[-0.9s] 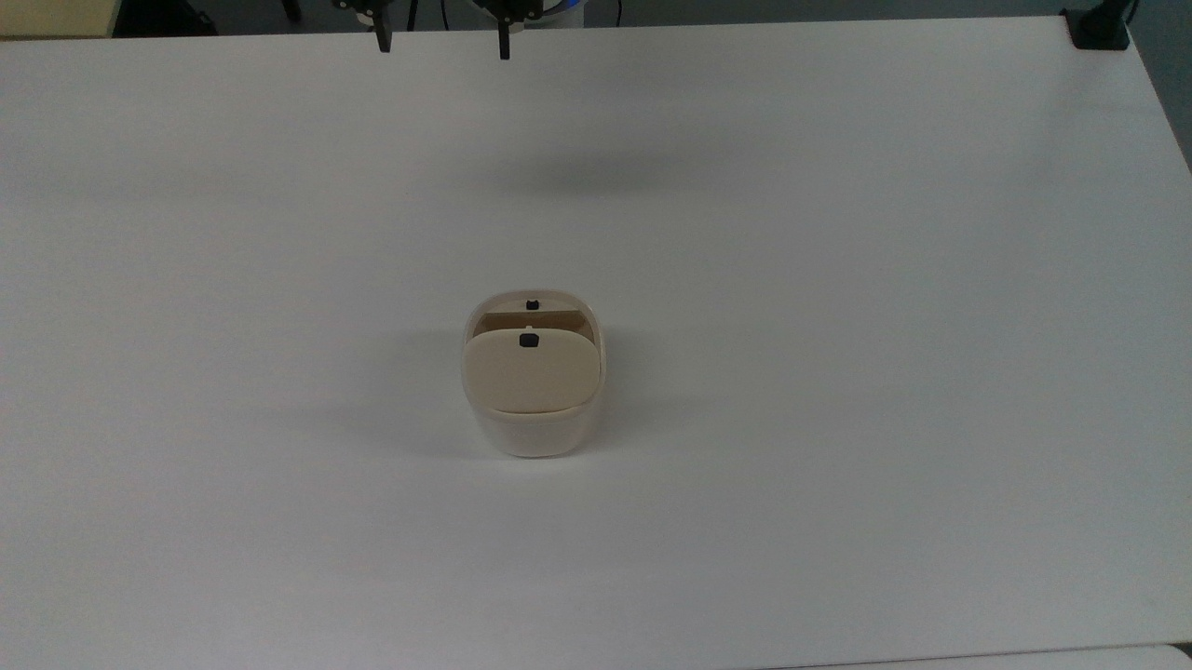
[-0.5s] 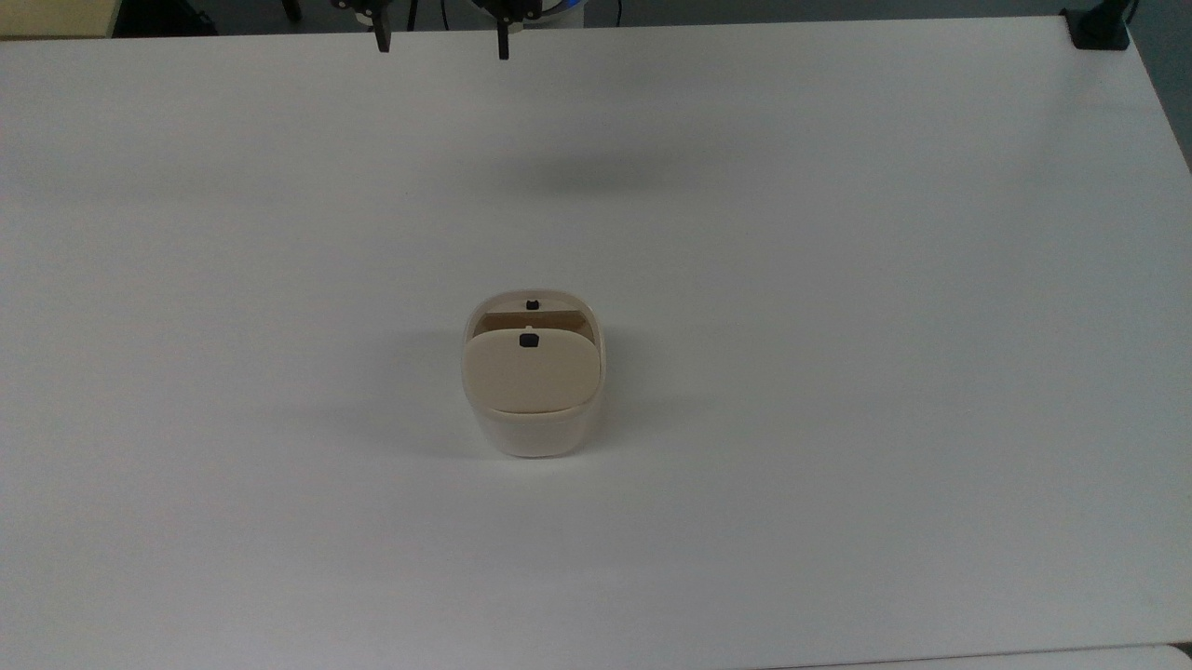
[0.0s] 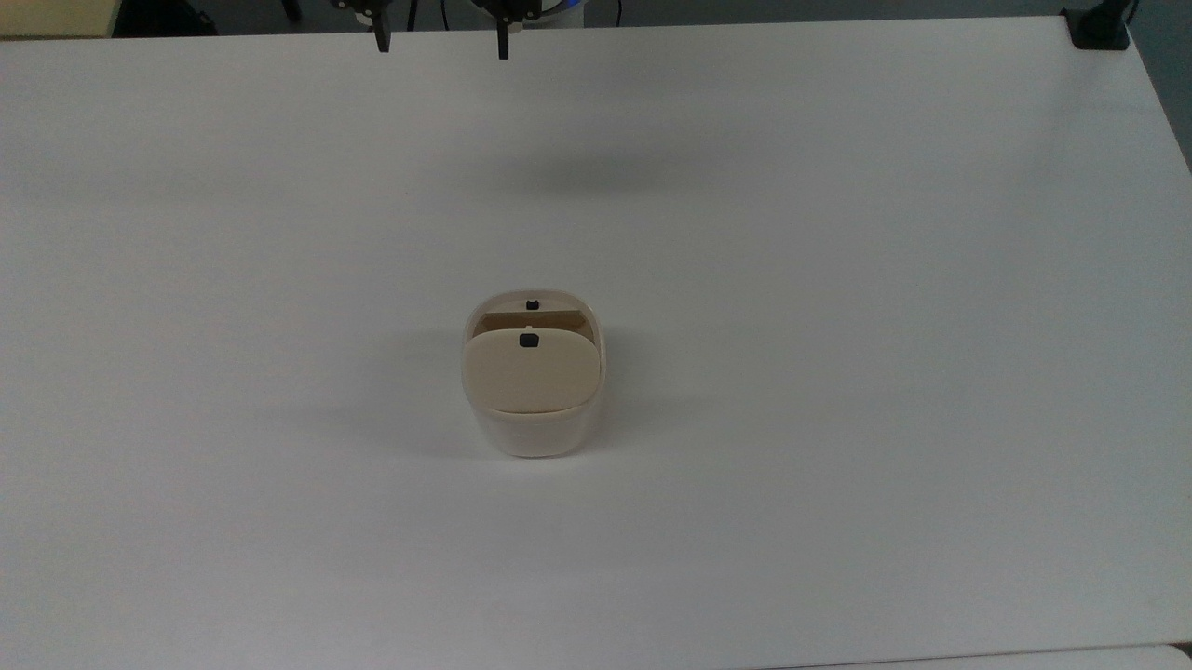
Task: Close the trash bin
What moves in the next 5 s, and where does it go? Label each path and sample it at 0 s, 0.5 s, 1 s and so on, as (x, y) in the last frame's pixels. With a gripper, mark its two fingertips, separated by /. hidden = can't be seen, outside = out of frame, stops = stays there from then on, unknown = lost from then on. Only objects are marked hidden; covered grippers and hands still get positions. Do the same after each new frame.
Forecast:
gripper: (393, 49)/(499, 56) (419, 63)/(477, 64) (447, 81)/(448, 81) (445, 171)/(446, 171) (440, 245)/(441, 245) (455, 302)/(456, 302) (521, 367)/(522, 367) (543, 348)/(546, 348) (522, 326)/(525, 326) stops

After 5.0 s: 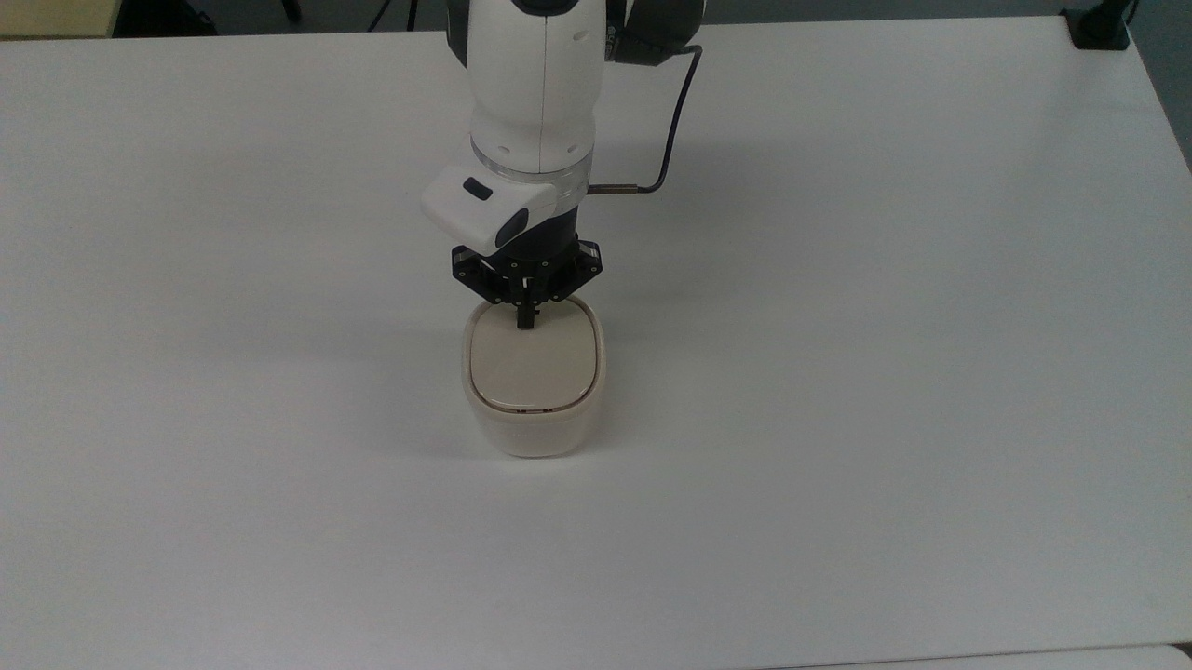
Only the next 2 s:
gripper: (524, 325)/(526, 325) (518, 304)/(522, 304) (498, 168)/(504, 168) (480, 101)/(501, 102) (441, 92)/(520, 94)

